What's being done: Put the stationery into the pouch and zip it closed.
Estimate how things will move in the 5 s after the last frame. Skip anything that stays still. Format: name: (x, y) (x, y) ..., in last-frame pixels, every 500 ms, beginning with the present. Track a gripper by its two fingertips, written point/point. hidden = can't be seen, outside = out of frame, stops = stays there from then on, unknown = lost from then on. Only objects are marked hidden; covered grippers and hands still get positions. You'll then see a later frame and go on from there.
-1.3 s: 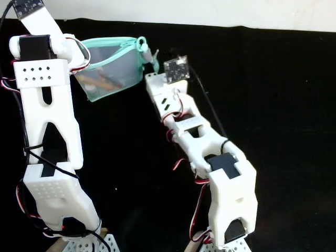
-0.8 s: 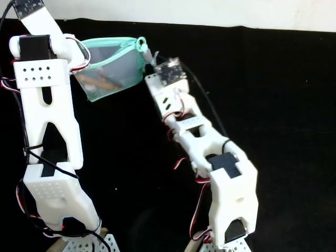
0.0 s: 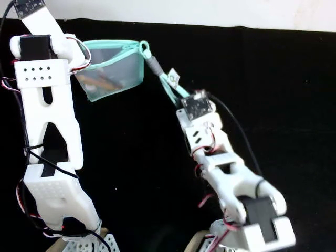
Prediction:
translucent pouch with mint zipper: (107, 68) (107, 67) (106, 67) (106, 67) (116, 68) (126, 70) (144, 72) (150, 84) (158, 82) (167, 81) (171, 85)
left gripper: (77, 65)/(75, 61) (77, 64)/(74, 61) (77, 64)/(74, 61) (77, 64)/(74, 61) (87, 65)/(84, 61) (98, 66)/(95, 62) (117, 67)/(112, 60) (126, 33)/(105, 28) (130, 37)/(98, 30) (156, 75)/(126, 60) (196, 94)/(164, 80)
right gripper: (179, 99)/(184, 96) (180, 70)/(185, 67) (181, 41)/(187, 38) (182, 13)/(188, 9) (186, 9)/(193, 7) (190, 6)/(198, 4) (207, 1)/(214, 0) stops

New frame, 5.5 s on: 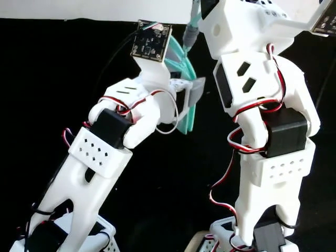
translucent pouch with mint zipper: (173, 83) (180, 79) (186, 91) (192, 103) (191, 114) (181, 122) (180, 123) (180, 123) (175, 124) (162, 121) (158, 120)
left gripper: (205, 78)/(173, 71) (203, 75)/(173, 70) (181, 72)/(153, 68) (159, 69)/(132, 65) (152, 71)/(127, 67) (158, 79)/(133, 74) (136, 91)/(109, 88) (125, 112)/(96, 111) (120, 143)/(90, 139) (141, 141)/(112, 134) (150, 122)/(124, 117)
right gripper: (207, 0)/(215, 0) (211, 0)/(218, 0) (214, 0)/(221, 0) (217, 0)/(224, 0) (212, 0)/(220, 0) (200, 0)/(207, 0) (200, 0)/(207, 0) (200, 0)/(207, 0) (187, 0)/(194, 0) stops

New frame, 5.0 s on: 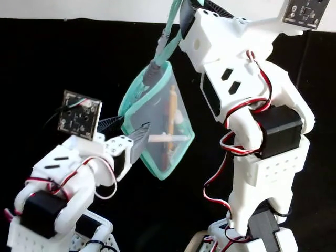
translucent pouch with mint zipper: (158, 120) (165, 121) (164, 121) (165, 123) (164, 125) (161, 128) (163, 127) (164, 125) (162, 125) (161, 125) (148, 118)
left gripper: (150, 122)/(124, 117) (152, 122)/(125, 116) (156, 120)/(130, 113) (154, 122)/(139, 117) (153, 124)/(147, 120) (154, 124)/(148, 121) (154, 124)/(149, 121) (153, 126)/(148, 122) (152, 126)/(147, 123) (151, 127)/(146, 123) (139, 119)/(134, 116)
right gripper: (188, 0)/(195, 0) (197, 0)/(205, 0) (200, 2)/(207, 0) (212, 1)/(219, 0) (227, 0)/(234, 0) (248, 1)/(255, 0) (268, 10)/(273, 9) (284, 29)/(288, 29) (271, 47)/(275, 47) (258, 64)/(262, 65) (233, 74)/(238, 75)

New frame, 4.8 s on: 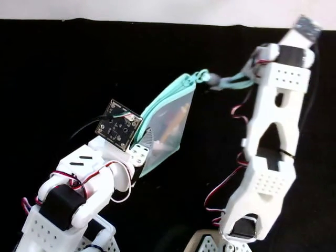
translucent pouch with mint zipper: (160, 125) (129, 108) (113, 93) (119, 82) (129, 112) (134, 133) (128, 138) (136, 136) (144, 134) (149, 132) (149, 132)
left gripper: (150, 127)/(145, 123) (123, 107)/(117, 104) (110, 92)/(104, 90) (118, 85)/(112, 83) (152, 111)/(150, 113) (161, 138)/(159, 137) (158, 137)/(154, 134) (164, 115)/(153, 110) (170, 93)/(151, 86) (162, 82)/(142, 74) (139, 96)/(127, 91)
right gripper: (250, 75)/(254, 76) (207, 74)/(213, 74) (184, 71)/(192, 70) (189, 63)/(200, 63) (211, 59)/(224, 60) (211, 59)/(224, 60) (212, 56)/(225, 57) (212, 56)/(225, 57) (212, 56)/(225, 57) (212, 53)/(225, 53) (211, 67)/(222, 67)

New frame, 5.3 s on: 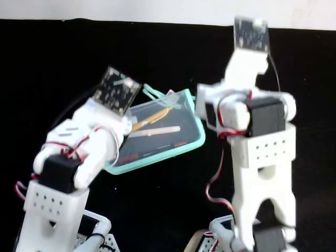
left gripper: (130, 113)/(122, 108) (113, 138)/(107, 137) (102, 144)/(97, 143) (91, 150)/(86, 149) (86, 156)/(81, 156) (84, 163)/(80, 162) stops
right gripper: (211, 96)/(220, 95) (211, 140)/(217, 138) (216, 148)/(222, 147) (221, 157)/(226, 156) (225, 165)/(229, 165) (228, 174)/(233, 174) (231, 170)/(235, 170) stops

